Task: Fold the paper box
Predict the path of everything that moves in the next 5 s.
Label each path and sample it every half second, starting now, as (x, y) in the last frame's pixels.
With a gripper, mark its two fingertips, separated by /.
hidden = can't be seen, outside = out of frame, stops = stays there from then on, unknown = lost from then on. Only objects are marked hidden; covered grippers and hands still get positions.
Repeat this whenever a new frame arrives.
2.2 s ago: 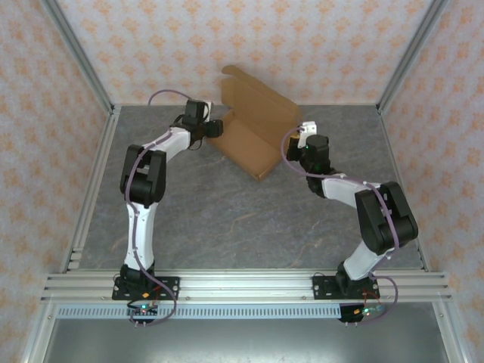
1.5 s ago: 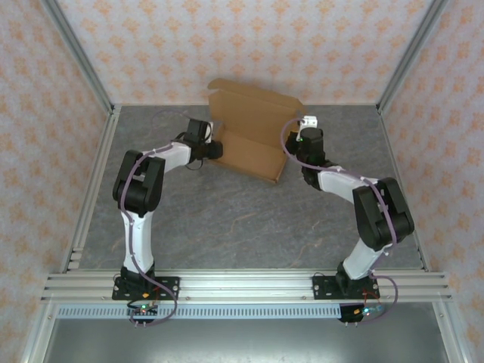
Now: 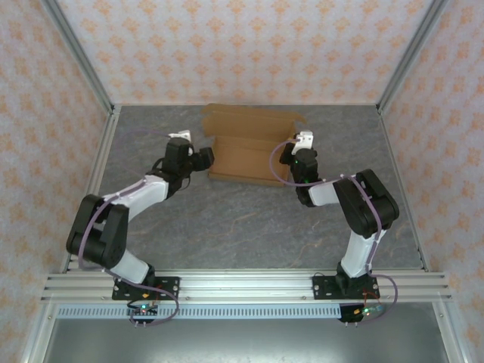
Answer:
brown cardboard box: (250, 144) (250, 145) (250, 147) (252, 152) (252, 155) (252, 156) (253, 157) (254, 158) (255, 159) (256, 160) (256, 156)
robot's left gripper: (190, 155)/(208, 152) (172, 110)/(191, 102) (191, 111)/(206, 101) (202, 132)/(216, 122) (196, 134)/(210, 121) (201, 138)/(213, 125) (210, 145)/(221, 129) (201, 141)/(212, 125) (210, 142)/(219, 128) (218, 147)/(226, 131) (213, 146)/(220, 130)

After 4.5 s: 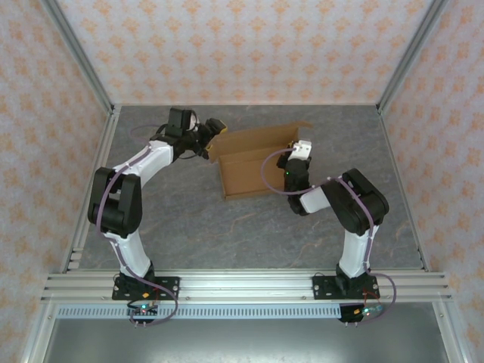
brown cardboard box: (256, 160) (256, 156) (256, 148) (256, 142) (251, 149) (250, 149) (251, 152) (249, 157) (247, 162) (246, 165) (245, 169)
robot's left gripper: (218, 147)/(226, 130) (213, 146)/(221, 130) (167, 121)/(186, 113) (198, 96)/(216, 113) (229, 93)/(234, 116) (242, 113)/(242, 129) (241, 119)/(241, 119) (239, 127)/(239, 127) (237, 135)/(237, 135) stops
robot's right gripper: (293, 144)/(294, 144) (295, 146)/(295, 146) (296, 146)/(296, 146) (297, 142)/(297, 142) (293, 141)/(293, 141) (291, 142)/(292, 142) (289, 143)/(293, 143) (296, 151)/(309, 151) (331, 130)/(341, 134) (298, 153)/(302, 156) (287, 159)/(291, 162)

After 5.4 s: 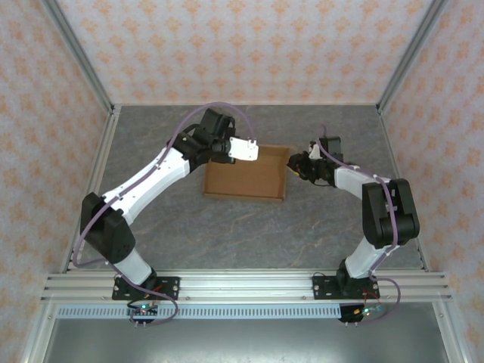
robot's left gripper: (238, 143)/(238, 143) (238, 155)/(237, 155) (237, 155)/(237, 155) (237, 155)/(237, 156) (237, 155)/(237, 156) (237, 155)/(237, 156) (237, 155)/(237, 156) (237, 155)/(237, 156) (237, 154)/(237, 161) (196, 132)/(211, 150) (166, 152)/(187, 161)
robot's right gripper: (287, 164)/(290, 168) (287, 164)/(292, 168) (310, 144)/(318, 149) (288, 162)/(299, 153) (283, 170)/(289, 156) (278, 172)/(280, 164) (280, 163)/(283, 153) (280, 163)/(281, 159) stops

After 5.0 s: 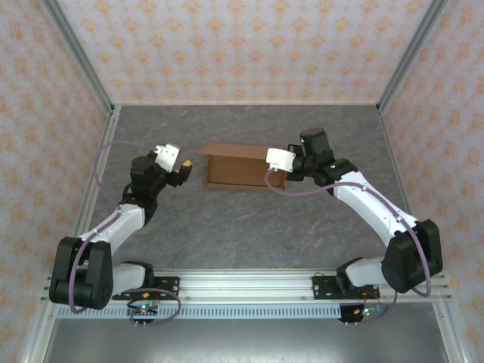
brown cardboard box: (246, 167) (247, 166) (247, 166) (247, 165) (246, 164) (244, 162) (243, 159) (242, 156) (245, 155) stops
robot's left gripper: (165, 152)/(187, 161) (181, 146)/(198, 160) (195, 141)/(206, 156) (201, 148)/(208, 156) (203, 146)/(207, 149) (207, 142)/(210, 143) (205, 139)/(210, 141) (205, 135)/(212, 137) (207, 134)/(210, 134) (209, 138)/(209, 138) (208, 139)/(208, 139)
robot's right gripper: (281, 160)/(281, 160) (282, 157)/(282, 157) (281, 158)/(281, 158) (281, 158)/(281, 158) (281, 158)/(281, 158) (281, 154)/(281, 154) (281, 144)/(281, 144) (280, 138)/(280, 138) (278, 133)/(280, 130) (280, 130)/(293, 118) (306, 142)/(324, 136)

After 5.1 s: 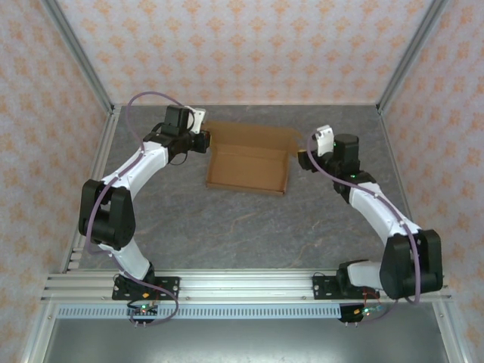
brown cardboard box: (249, 157) (248, 156) (248, 155) (248, 153) (253, 150) (253, 155) (253, 160) (252, 163) (250, 168) stops
robot's left gripper: (208, 139)/(208, 139) (207, 139)/(208, 139) (207, 139)/(208, 139) (208, 139)/(208, 139) (209, 137)/(210, 137) (212, 141)/(213, 141) (209, 149)/(209, 149) (210, 150)/(211, 150) (208, 155)/(209, 155) stops
robot's right gripper: (301, 151)/(318, 146) (293, 147)/(302, 142) (294, 143)/(295, 142) (291, 140)/(291, 140) (293, 136)/(293, 136) (296, 140)/(296, 140) (294, 145)/(295, 145) (294, 147)/(294, 147) (294, 154)/(294, 154) (291, 153)/(291, 153) (294, 158)/(294, 158)

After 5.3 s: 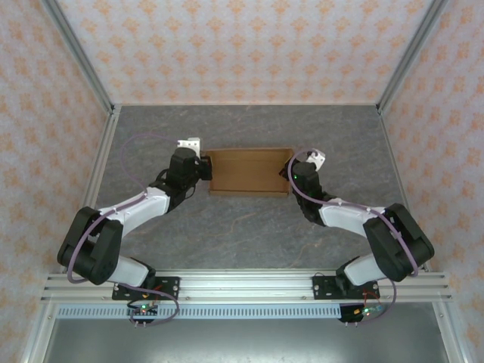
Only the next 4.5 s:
brown cardboard box: (250, 172) (248, 173) (246, 173) (241, 172) (240, 172) stops
robot's left gripper: (207, 159)/(207, 159) (204, 162)/(205, 162) (202, 163)/(203, 163) (198, 162)/(198, 162) (197, 162)/(197, 162) (197, 162)/(197, 162) (197, 162)/(197, 162) (194, 166)/(197, 165) (182, 179)/(192, 178) (169, 176)/(185, 173)
robot's right gripper: (293, 159)/(293, 159) (292, 165)/(295, 166) (291, 169)/(297, 172) (308, 174)/(319, 178) (287, 139)/(302, 138) (253, 152)/(264, 144) (247, 162)/(256, 152) (247, 168)/(253, 160) (247, 173)/(253, 165) (247, 188)/(254, 179)

